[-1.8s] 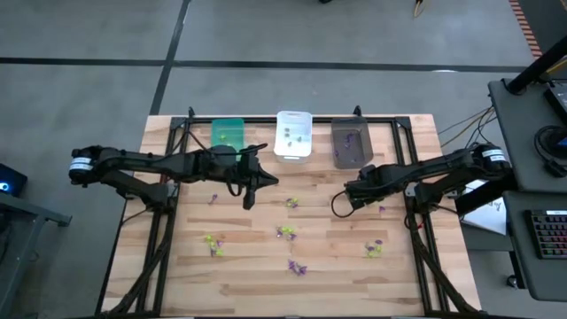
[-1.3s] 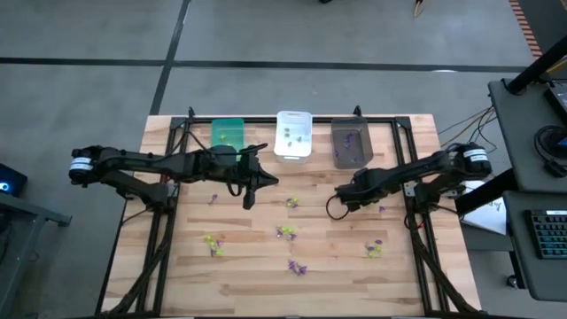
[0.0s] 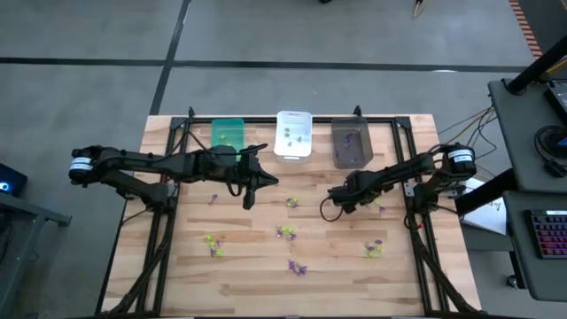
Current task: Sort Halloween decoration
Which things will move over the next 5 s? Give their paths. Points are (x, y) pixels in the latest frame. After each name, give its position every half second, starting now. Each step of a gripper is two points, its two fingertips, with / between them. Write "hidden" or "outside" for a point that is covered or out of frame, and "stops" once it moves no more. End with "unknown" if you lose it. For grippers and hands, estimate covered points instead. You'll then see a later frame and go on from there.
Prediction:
small lime green decoration: hidden hidden (286, 158) (265, 145) (236, 134) (232, 131) (229, 144) stops
robot's left gripper: (278, 182)/(278, 182) (280, 179)/(280, 179) (268, 174)/(268, 174) (248, 167)/(248, 167) (232, 164)/(232, 164) (232, 165)/(232, 165) (235, 165)/(235, 165) (235, 167)/(235, 167) (228, 182)/(228, 182) (215, 191)/(215, 191) (209, 193)/(213, 196)
robot's right gripper: (366, 195)/(366, 195) (336, 186)/(336, 186) (297, 170)/(297, 170) (266, 144)/(266, 144) (238, 132)/(238, 131) (234, 128)/(234, 128) (235, 128)/(236, 126) (244, 144)/(246, 140) (276, 179)/(276, 176) (300, 201)/(300, 197) (309, 201)/(309, 198)

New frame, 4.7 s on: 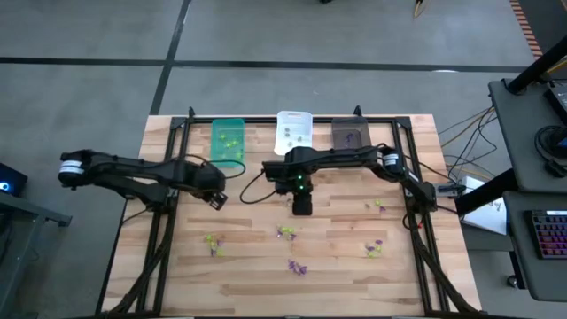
small purple decoration: hidden hidden hidden hidden (258, 189) (264, 192) (268, 195) (268, 195) (268, 195) (268, 195) (276, 196)
robot's left gripper: (210, 193)/(211, 193) (210, 193)/(215, 197) (211, 195)/(215, 198) (214, 196)/(214, 197) (243, 190)/(243, 190) (262, 194)/(262, 194) (267, 195)/(267, 195) (267, 195)/(267, 195) (267, 196)/(267, 196) (267, 196)/(267, 196) (272, 192)/(272, 192)
robot's right gripper: (305, 202)/(305, 199) (309, 199)/(309, 196) (312, 199)/(312, 196) (317, 201)/(317, 198) (292, 200)/(292, 197) (271, 197)/(271, 192) (269, 200)/(268, 190) (268, 198)/(268, 192) (268, 195)/(268, 195) (268, 195)/(268, 194) (290, 183)/(290, 183)

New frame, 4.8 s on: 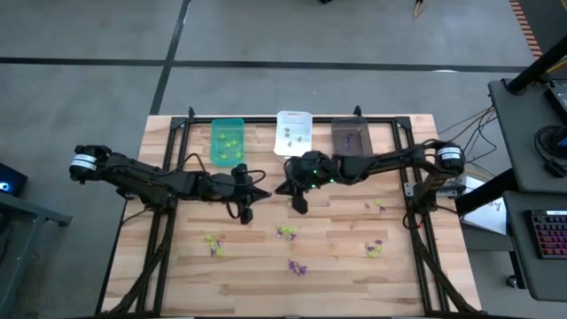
small purple decoration: (271, 195) (284, 197) (288, 200) (288, 198) (287, 197) (287, 197) (286, 196) (286, 196) hidden hidden hidden
robot's left gripper: (268, 195)/(268, 195) (281, 195)/(281, 195) (286, 200)/(286, 200) (286, 199)/(286, 199) (287, 198)/(287, 198) (287, 198)/(287, 198) (287, 198)/(287, 198) (287, 197)/(286, 202) (284, 200)/(284, 205) stops
robot's right gripper: (276, 191)/(276, 191) (293, 192)/(293, 191) (292, 200)/(292, 199) (291, 205)/(291, 194) (284, 203)/(285, 191) (285, 198)/(285, 194) (285, 198)/(285, 195) (286, 197)/(286, 194) (293, 170)/(294, 167) (339, 131)/(341, 130) (346, 138)/(351, 136)

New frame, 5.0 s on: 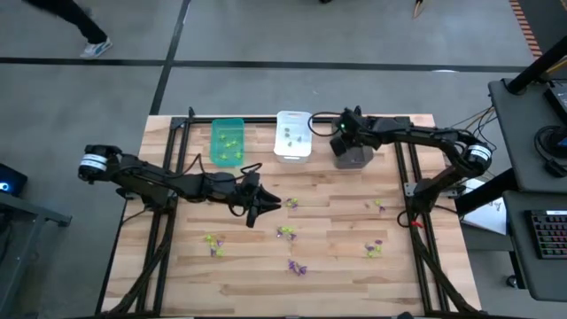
small gray decoration: (211, 203) hidden hidden hidden hidden hidden hidden hidden hidden (284, 129) (289, 130)
robot's left gripper: (281, 202)/(281, 206) (229, 199)/(233, 203) (210, 199)/(213, 203) (209, 197)/(213, 201) (210, 198)/(214, 201) (211, 200)/(211, 200) (226, 195)/(226, 195) (244, 183)/(244, 183) (246, 150)/(246, 150) (283, 127)/(283, 127) (290, 127)/(290, 127)
robot's right gripper: (346, 138)/(351, 136) (337, 140)/(342, 137) (332, 143)/(335, 141) (331, 144)/(335, 141) (331, 144)/(335, 141) (331, 144)/(335, 141) (331, 144)/(335, 142) (331, 150)/(334, 147) (329, 143)/(332, 140) (322, 142)/(325, 138) (322, 145)/(325, 141)

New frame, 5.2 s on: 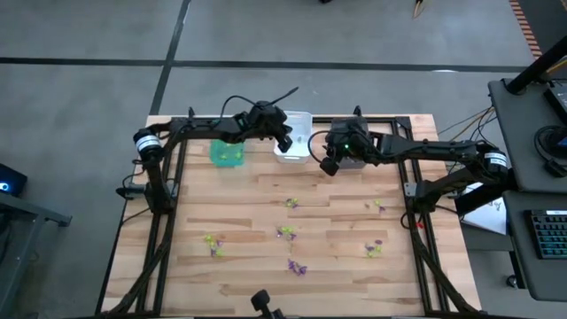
small purple decoration: (295, 206) (295, 206) (295, 206) (295, 206) (295, 206) (295, 206) (295, 206) (294, 205) (293, 203) (292, 202) (291, 194)
robot's left gripper: (291, 129)/(291, 129) (289, 131)/(289, 132) (280, 132)/(282, 136) (269, 159)/(271, 163) (253, 200)/(255, 204) (260, 209)/(261, 215) (280, 198)/(282, 204) (286, 195)/(288, 201) (287, 195)/(290, 201) (288, 198)/(288, 198) (290, 193)/(290, 193)
robot's right gripper: (323, 146)/(326, 142) (324, 148)/(327, 144) (324, 149)/(327, 145) (320, 159)/(322, 155) (316, 183)/(318, 179) (320, 190)/(322, 186) (331, 195)/(334, 192) (331, 193)/(333, 190) (331, 192)/(333, 188) (331, 191)/(333, 187) (329, 188)/(331, 184)

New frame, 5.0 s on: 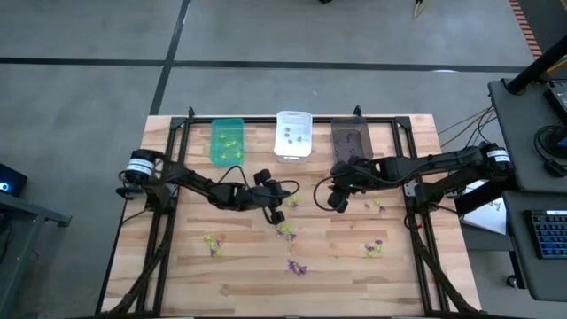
small purple decoration: (291, 194) (295, 195) (301, 194) (307, 193) (309, 193) (309, 193) hidden hidden hidden hidden hidden
robot's left gripper: (290, 193)/(290, 193) (293, 194)/(293, 194) (299, 193)/(299, 193) (307, 193)/(307, 193) (307, 192)/(307, 192) (307, 193)/(307, 193) (306, 190)/(307, 196) (301, 186)/(303, 195) stops
robot's right gripper: (329, 188)/(331, 184) (310, 195)/(311, 189) (308, 199)/(308, 190) (306, 198)/(307, 189) (307, 198)/(307, 190) (306, 194)/(306, 193) (308, 193)/(308, 192) (334, 143)/(335, 142) (355, 137)/(355, 137) (354, 140)/(357, 138) (353, 136)/(358, 133)

